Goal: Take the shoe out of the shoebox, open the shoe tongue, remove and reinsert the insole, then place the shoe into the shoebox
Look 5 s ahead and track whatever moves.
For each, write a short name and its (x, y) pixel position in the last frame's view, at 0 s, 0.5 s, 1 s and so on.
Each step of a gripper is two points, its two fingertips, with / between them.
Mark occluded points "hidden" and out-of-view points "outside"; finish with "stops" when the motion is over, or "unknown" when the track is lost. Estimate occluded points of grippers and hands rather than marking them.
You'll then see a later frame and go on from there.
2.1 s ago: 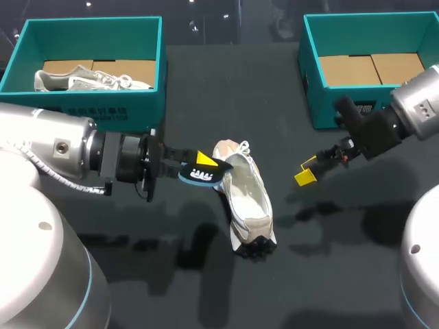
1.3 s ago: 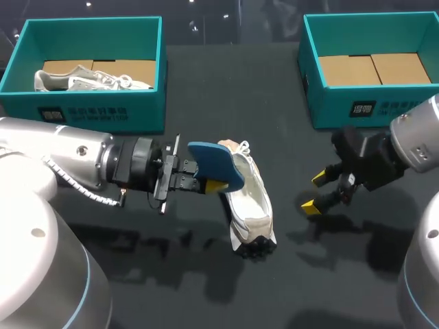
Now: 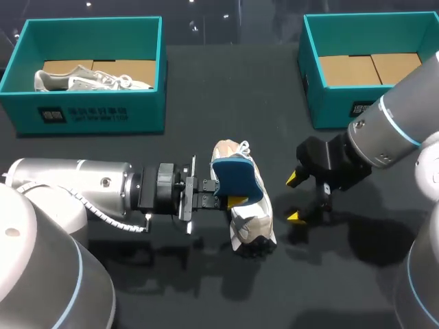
black and blue insole: (237, 182) (238, 183) (241, 185) (246, 186) (253, 185) (257, 185) (259, 186) (254, 187) (250, 189) (250, 191) (250, 193)
robot's left gripper: (248, 196)/(248, 199) (248, 197)/(248, 200) (248, 200)/(248, 202) (256, 198)/(256, 201) (262, 197)/(262, 200) (266, 199)/(266, 201) (268, 198)/(268, 201) (263, 198)/(263, 201) (259, 197)/(259, 199) (257, 198)/(257, 200) (254, 195)/(254, 197)
robot's right gripper: (291, 222)/(290, 190) (283, 225)/(281, 194) (278, 227)/(275, 195) stops

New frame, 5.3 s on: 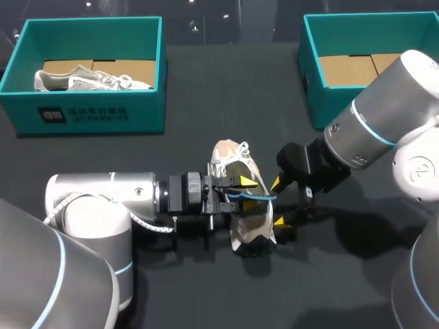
robot's left gripper: (257, 189)/(258, 202) (261, 192)/(262, 203) (258, 197)/(258, 200) (260, 193)/(261, 199) (260, 197)/(260, 204) (256, 199)/(256, 201) (260, 193)/(261, 202) (256, 201)/(256, 207) (254, 198)/(254, 201) (259, 196)/(259, 209) (258, 205)/(258, 207)

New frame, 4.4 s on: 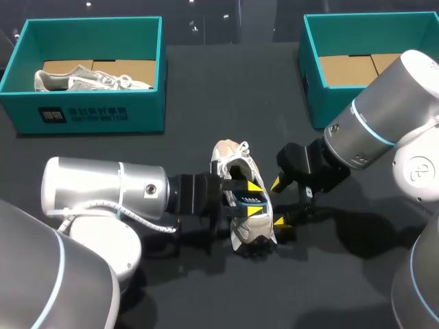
robot's left gripper: (260, 195)/(260, 208) (255, 206)/(255, 207) (259, 198)/(258, 213) (244, 196)/(241, 213) (227, 189)/(220, 204) (207, 186)/(206, 186) (205, 185)/(205, 186) (230, 192)/(230, 192) (239, 198)/(239, 198) (247, 198)/(247, 198) (249, 209)/(249, 209)
robot's right gripper: (277, 227)/(274, 196) (277, 227)/(274, 196) (277, 227)/(274, 196) (291, 223)/(288, 194) (321, 218)/(317, 187) (326, 220)/(322, 189) (343, 216)/(339, 186) (355, 218)/(351, 187) stops

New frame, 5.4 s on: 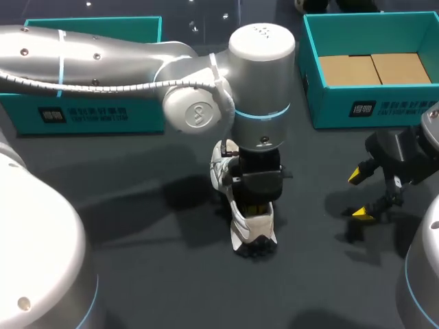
robot's left gripper: (256, 212)/(256, 212) (240, 217)/(240, 217) (256, 216)/(256, 216) (239, 223)/(238, 223) (256, 224)/(256, 224) (258, 225)/(258, 225) (260, 222)/(260, 222) (253, 205)/(253, 205) (254, 197)/(243, 201) (263, 194)/(233, 202) (260, 183)/(231, 191)

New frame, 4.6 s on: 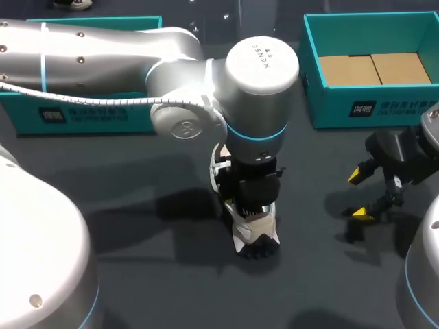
robot's left gripper: (262, 193)/(231, 201) (260, 181)/(231, 189) (254, 170)/(227, 177) (241, 148)/(220, 154) (238, 145)/(226, 149) (246, 182)/(236, 185) (253, 183)/(244, 186) (259, 201)/(249, 203) (260, 192)/(241, 203) (265, 181)/(229, 204) (257, 176)/(235, 209)

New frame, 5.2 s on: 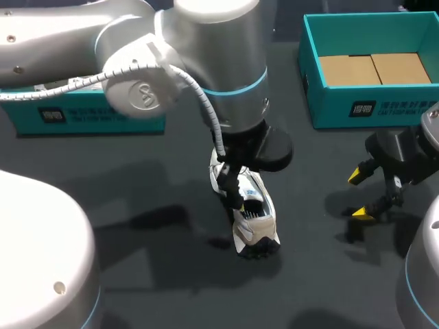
white and beige sneaker: (246, 200) (246, 200) (246, 200) (246, 200) (246, 200) (248, 197) (250, 187) (245, 159) (232, 121) (216, 97) (206, 83)
robot's left gripper: (254, 175)/(240, 209) (253, 183)/(249, 220) (259, 204)/(265, 241) (261, 216)/(270, 252) (259, 229)/(266, 257) (259, 236)/(264, 252) (263, 241)/(265, 247) (254, 212)/(255, 219) (239, 166)/(239, 172) (235, 158)/(235, 164) (180, 98)/(180, 103)

